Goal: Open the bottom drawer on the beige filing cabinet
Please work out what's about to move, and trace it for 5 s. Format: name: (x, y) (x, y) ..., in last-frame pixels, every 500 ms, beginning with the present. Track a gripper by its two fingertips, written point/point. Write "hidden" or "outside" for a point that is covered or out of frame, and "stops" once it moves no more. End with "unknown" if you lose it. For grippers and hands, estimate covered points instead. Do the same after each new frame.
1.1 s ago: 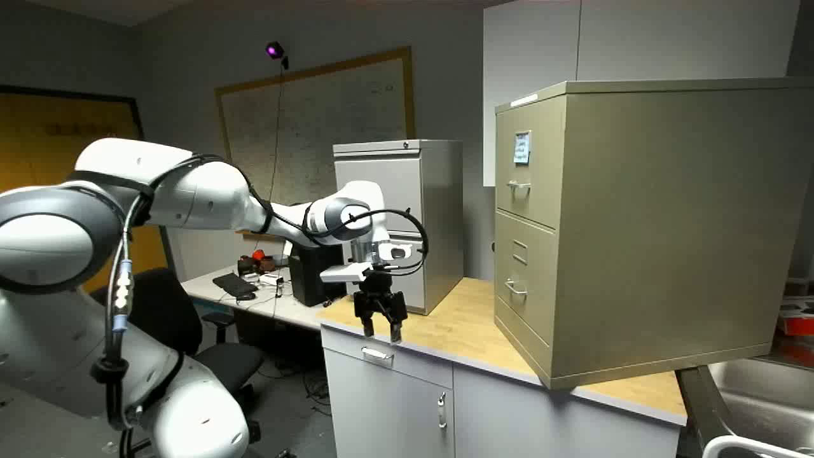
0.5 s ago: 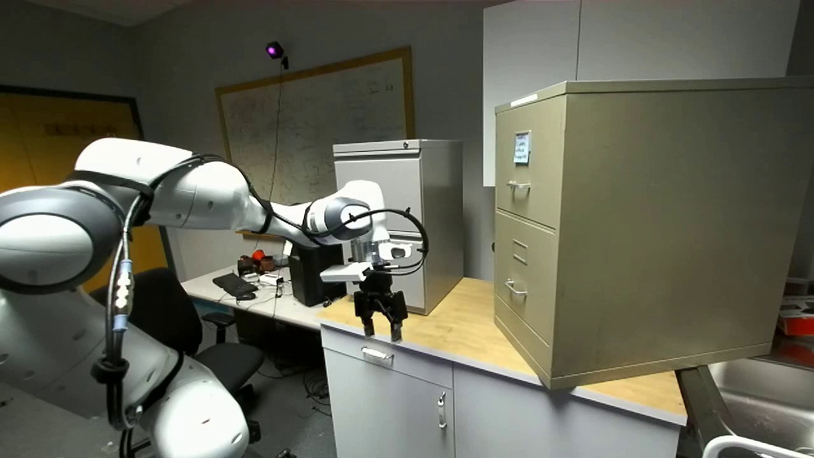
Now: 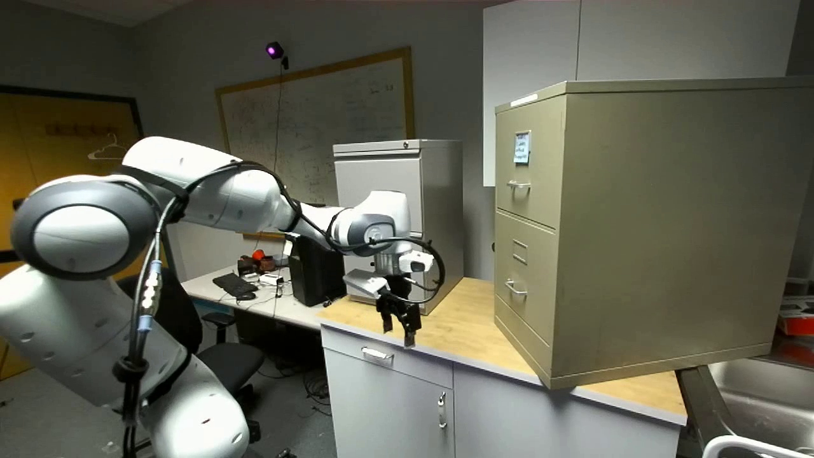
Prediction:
beige filing cabinet bottom drawer: (524, 279) (524, 279) (524, 279) (524, 279) (524, 279) (524, 279) (524, 279) (523, 279) (520, 282) (510, 284) (497, 285)
gripper: (411, 345)/(390, 331) (450, 329)/(437, 308) (481, 314)/(473, 290) (516, 315)/(511, 289) (524, 306)/(519, 280) (521, 319)/(517, 295) (522, 308)/(518, 296) (519, 303)/(517, 297) (506, 305)/(503, 299) (484, 308)/(482, 301) (457, 311)/(455, 305)

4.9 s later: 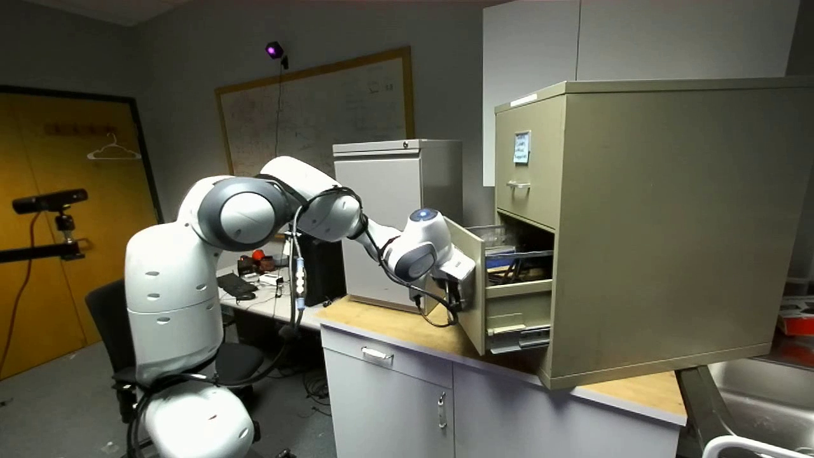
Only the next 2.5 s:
beige filing cabinet bottom drawer: (499, 285) (485, 289) (482, 290) stops
gripper: (461, 311)/(459, 305) (430, 315)/(430, 308) (414, 317)/(414, 311) (412, 321)/(411, 308) (405, 294)/(401, 276) (383, 292)/(375, 278)

